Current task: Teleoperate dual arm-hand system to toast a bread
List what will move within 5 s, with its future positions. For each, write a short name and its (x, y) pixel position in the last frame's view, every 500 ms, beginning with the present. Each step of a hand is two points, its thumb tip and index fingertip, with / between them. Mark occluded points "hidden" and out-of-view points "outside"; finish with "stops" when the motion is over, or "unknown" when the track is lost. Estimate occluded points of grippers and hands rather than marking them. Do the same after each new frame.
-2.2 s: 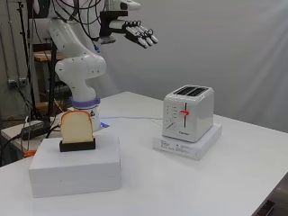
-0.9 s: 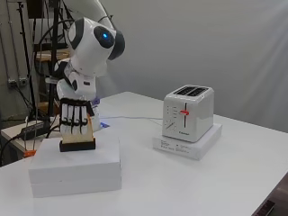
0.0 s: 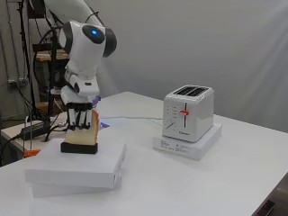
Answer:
slice of bread: (82, 130) (120, 113) (157, 97) (195, 80) (193, 79) (195, 80) (197, 77) (196, 79) (195, 79) (193, 78) (192, 82)
five-fingered robot hand: (87, 122)/(88, 128) (121, 107)/(126, 111) (155, 92)/(164, 94) (189, 77)/(202, 78) (187, 76)/(199, 78) (189, 76)/(201, 78) (190, 74)/(203, 75) (189, 75)/(202, 76) (188, 74)/(201, 76) stops

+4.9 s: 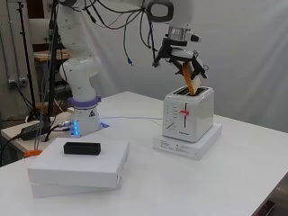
slice of bread: (191, 79) (194, 94) (194, 94) (194, 94) (194, 94) (194, 94) (195, 94) (195, 93) (196, 90) stops
white toaster: (189, 113) (189, 113) (189, 113) (189, 113) (189, 113) (189, 113) (189, 113) (189, 111) (190, 109) stops
white box with printed label: (188, 139) (188, 139) (188, 139) (188, 139) (188, 139) (188, 139) (188, 139) (189, 138) (190, 134) (190, 131) (190, 131)
five-fingered robot hand: (185, 75)/(198, 76) (191, 72)/(210, 80) (187, 90)/(203, 99) (186, 111)/(203, 121) (183, 119)/(199, 127) (180, 127)/(196, 136) (183, 127)/(200, 137) (187, 114)/(203, 123) (188, 111)/(203, 119) (187, 109)/(202, 116) (186, 108)/(201, 116)

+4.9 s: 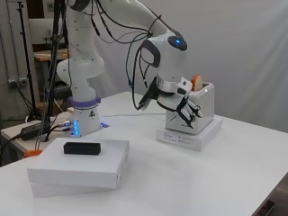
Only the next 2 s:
five-fingered robot hand: (185, 108)/(201, 117) (186, 108)/(201, 115) (187, 102)/(202, 109) (189, 92)/(203, 98) (191, 82)/(204, 88)

